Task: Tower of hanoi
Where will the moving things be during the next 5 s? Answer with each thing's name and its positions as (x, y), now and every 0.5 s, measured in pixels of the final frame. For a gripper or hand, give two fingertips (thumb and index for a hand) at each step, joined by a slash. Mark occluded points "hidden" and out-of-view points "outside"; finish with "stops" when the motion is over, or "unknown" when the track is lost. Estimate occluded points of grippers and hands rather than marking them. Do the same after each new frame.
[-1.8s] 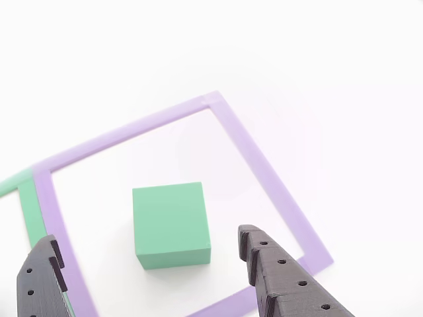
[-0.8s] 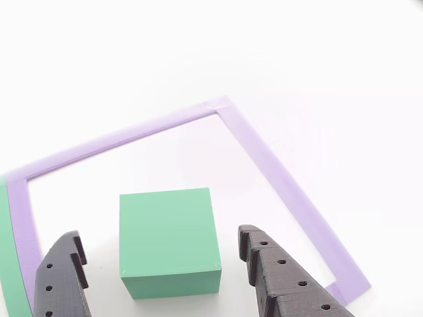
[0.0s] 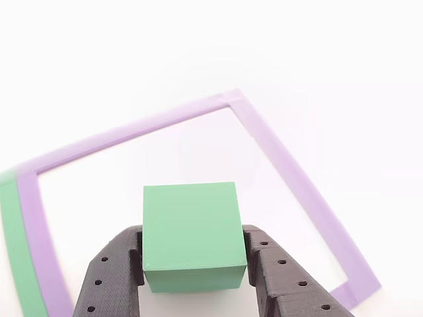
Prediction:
green cube: (194, 237) (194, 237) (194, 237) (194, 237) (194, 237) (194, 237) (194, 237) (190, 250) (183, 270) (131, 242) (79, 168)
small blue cube: hidden (58, 279) (152, 174) (247, 184) (328, 243) hidden hidden hidden hidden (287, 271) (239, 197)
orange block: hidden hidden (24, 190) (104, 158) (157, 191) (182, 242) (192, 265) (192, 278) (189, 292) (141, 256) (91, 176)
large purple block: hidden hidden (36, 193) (115, 166) (167, 200) (191, 253) (201, 278) (199, 288) (195, 300) (149, 263) (100, 182)
black robot gripper: (140, 226)/(243, 226) (140, 226)/(243, 226) (140, 226)/(243, 226) (140, 226)/(243, 226) (140, 226)/(243, 226) (140, 226)/(243, 226) (140, 226)/(243, 226) (127, 227)/(242, 226) (100, 229)/(242, 227) (145, 228)/(242, 227) (196, 228)/(242, 227)

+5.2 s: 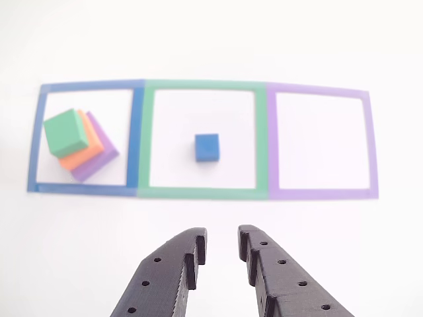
green cube: (66, 133) (22, 145) hidden hidden hidden hidden hidden hidden (5, 262) (64, 214) (137, 153)
small blue cube: (207, 147) (180, 147) (133, 219) (140, 264) (156, 247) (179, 259) (200, 259) (208, 259) stops
orange block: (77, 141) (37, 152) hidden hidden hidden hidden hidden hidden (22, 267) (75, 221) (142, 162)
large purple block: (87, 147) (51, 158) (1, 239) hidden hidden hidden (1, 262) (2, 269) (32, 272) (88, 227) (149, 170)
black robot gripper: (204, 228)/(242, 227) (125, 227)/(242, 227) (93, 229)/(242, 227) (66, 233)/(242, 227) (69, 233)/(242, 227) (94, 230)/(242, 227) (156, 226)/(242, 227) (169, 227)/(242, 227) stops

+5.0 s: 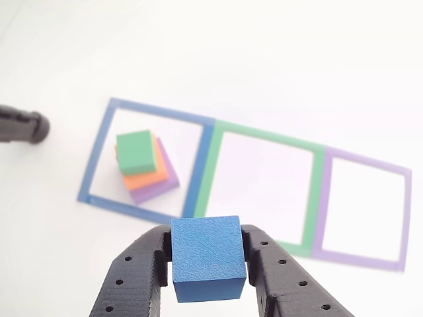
green cube: (137, 153) (161, 208) (185, 262) (201, 292) (203, 287) (201, 288) (192, 305) (192, 315) (201, 315) hidden hidden
small blue cube: (208, 259) (208, 259) (208, 259) (208, 259) (208, 259) (205, 266) (191, 297) (186, 314) (192, 312) hidden hidden
orange block: (142, 162) (165, 216) (187, 271) (203, 303) (206, 300) (203, 302) (196, 311) (198, 316) (208, 316) hidden hidden
large purple block: (149, 170) (171, 224) (193, 278) (208, 309) (210, 307) (208, 307) (201, 313) (204, 316) (213, 316) hidden hidden
black robot gripper: (169, 227)/(242, 227) (169, 227)/(242, 227) (169, 227)/(242, 227) (169, 227)/(242, 227) (167, 226)/(242, 227) (156, 226)/(242, 227) (150, 226)/(242, 227) (171, 228)/(242, 227) (208, 229)/(242, 227) stops

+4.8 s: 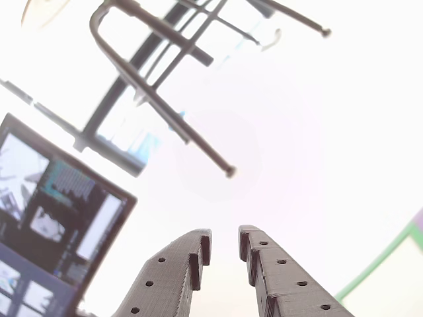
green cube: hidden (223, 301) (89, 315) hidden hidden hidden hidden hidden hidden hidden hidden
orange block: hidden (246, 299) (111, 306) hidden hidden hidden hidden hidden hidden hidden hidden
large purple block: hidden (266, 296) (132, 296) hidden hidden hidden hidden hidden hidden hidden hidden

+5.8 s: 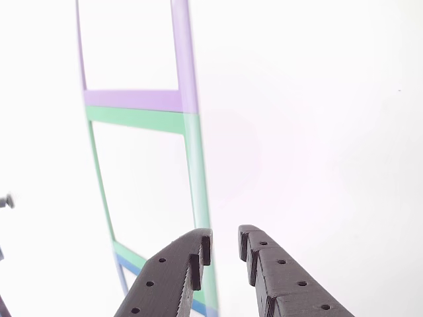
human hand: outside outside outside outside outside outside outside (103, 292)/(112, 312) (87, 300)/(85, 315) (70, 304)/(61, 316) (90, 312)/(100, 313)

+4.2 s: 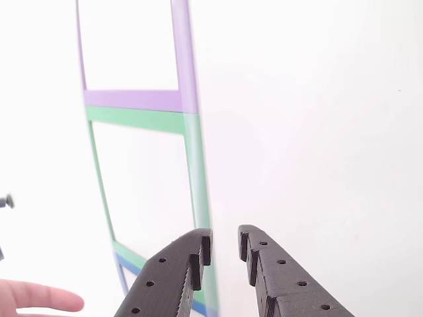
green cube: hidden hidden hidden (13, 139) (34, 22) stops
orange block: hidden hidden hidden (44, 130) (70, 18) stops
large purple block: hidden hidden hidden (76, 122) (106, 16) stops
human hand: (81, 303)/(74, 316) (62, 304)/(52, 316) (109, 316)/(132, 310) (91, 113)/(59, 96) (127, 3)/(93, 0) outside outside outside outside outside outside

